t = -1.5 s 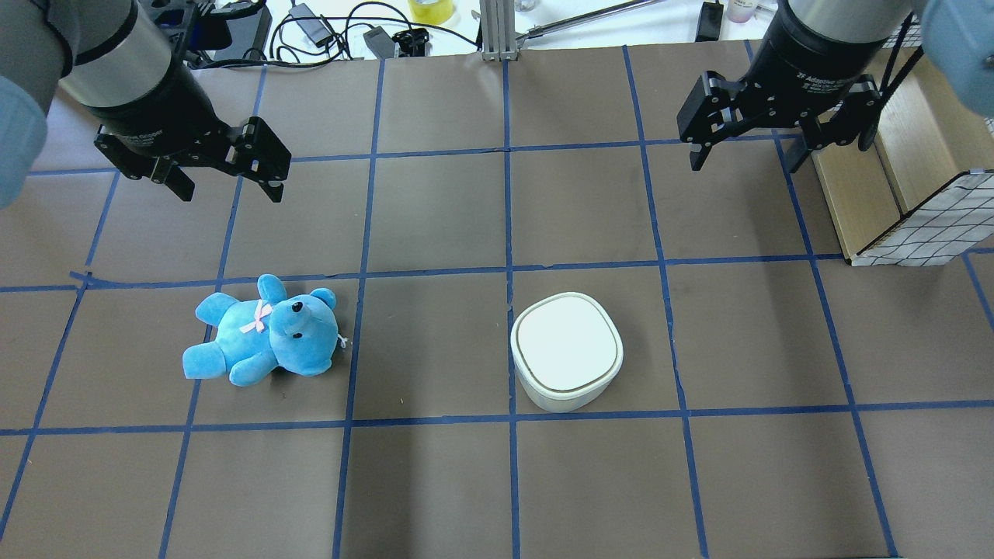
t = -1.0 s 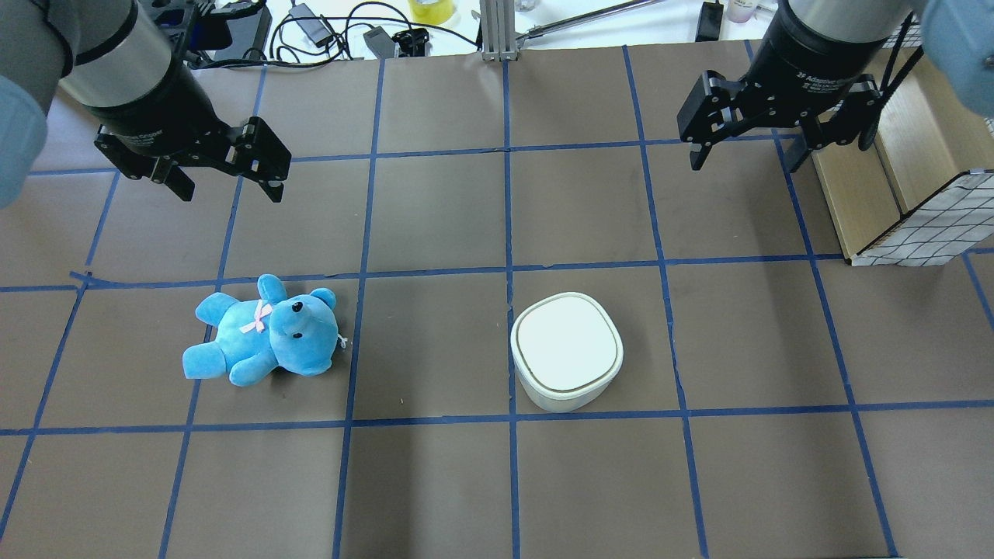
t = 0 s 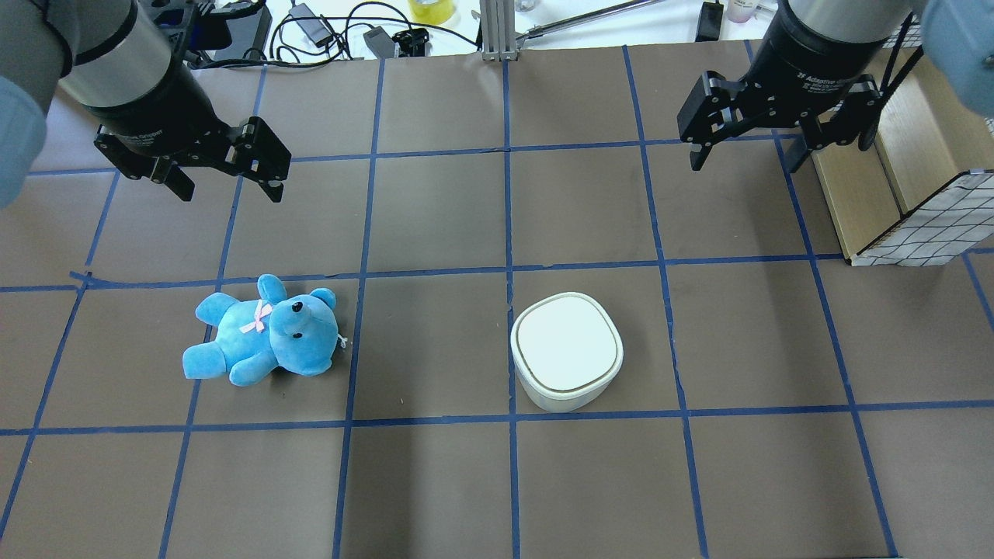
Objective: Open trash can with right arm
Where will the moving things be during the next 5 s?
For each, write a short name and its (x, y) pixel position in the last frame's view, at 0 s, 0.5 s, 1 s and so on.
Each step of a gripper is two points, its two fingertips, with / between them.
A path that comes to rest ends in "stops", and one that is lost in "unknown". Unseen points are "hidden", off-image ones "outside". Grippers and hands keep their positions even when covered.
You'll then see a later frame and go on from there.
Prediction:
robot's right gripper: (698, 163)/(785, 165) (689, 162)/(777, 170) (600, 182)/(686, 201) (562, 201)/(646, 223) (533, 234)/(612, 254) (544, 280)/(576, 289) (554, 323)/(554, 323) (555, 345)/(555, 345) (579, 336)/(579, 336) (579, 328)/(579, 328) (585, 318)/(585, 318)

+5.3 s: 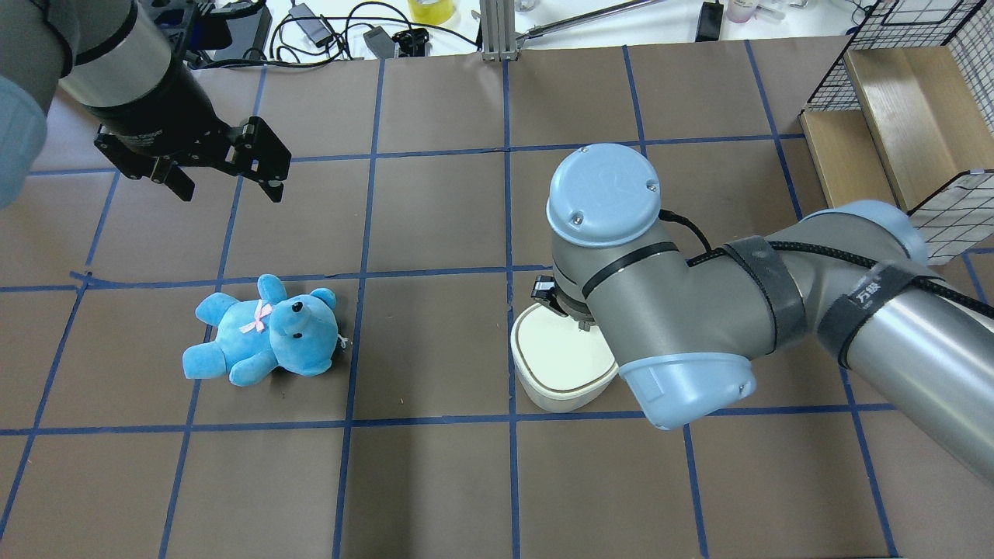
robot's right gripper: (587, 321)/(587, 321) (581, 327)/(581, 327) (578, 332)/(578, 332) (579, 337)/(579, 337) (570, 334)/(570, 334) (555, 318)/(555, 318) (552, 284)/(564, 287) (535, 252)/(601, 267) (549, 272)/(592, 280) (573, 301)/(574, 301) (574, 286)/(575, 286)

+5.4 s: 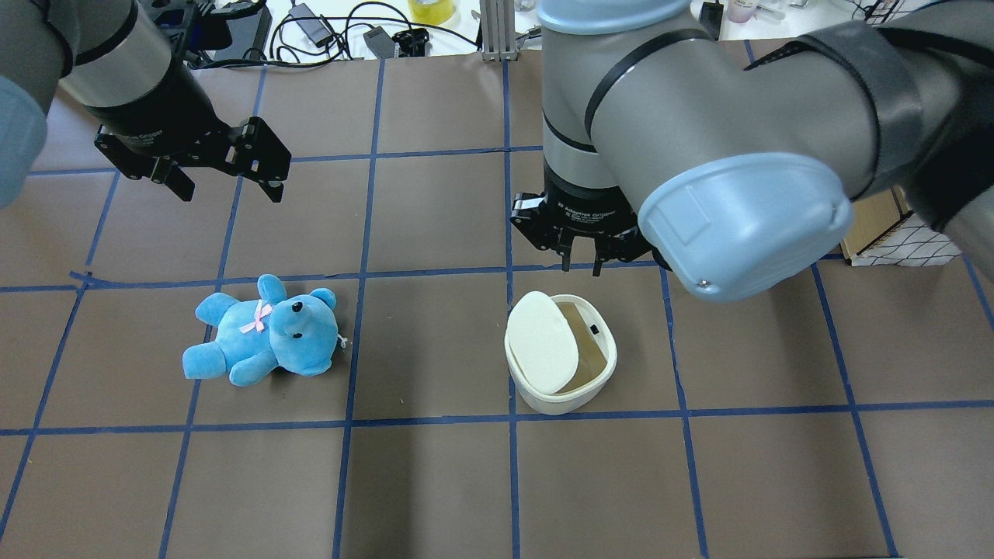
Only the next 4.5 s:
robot's right gripper: (569, 261)/(597, 265) (575, 208)/(660, 211) (622, 182)/(709, 175) (668, 161)/(754, 153) (695, 151)/(782, 148) (708, 154)/(797, 155) (717, 156)/(808, 158) stops

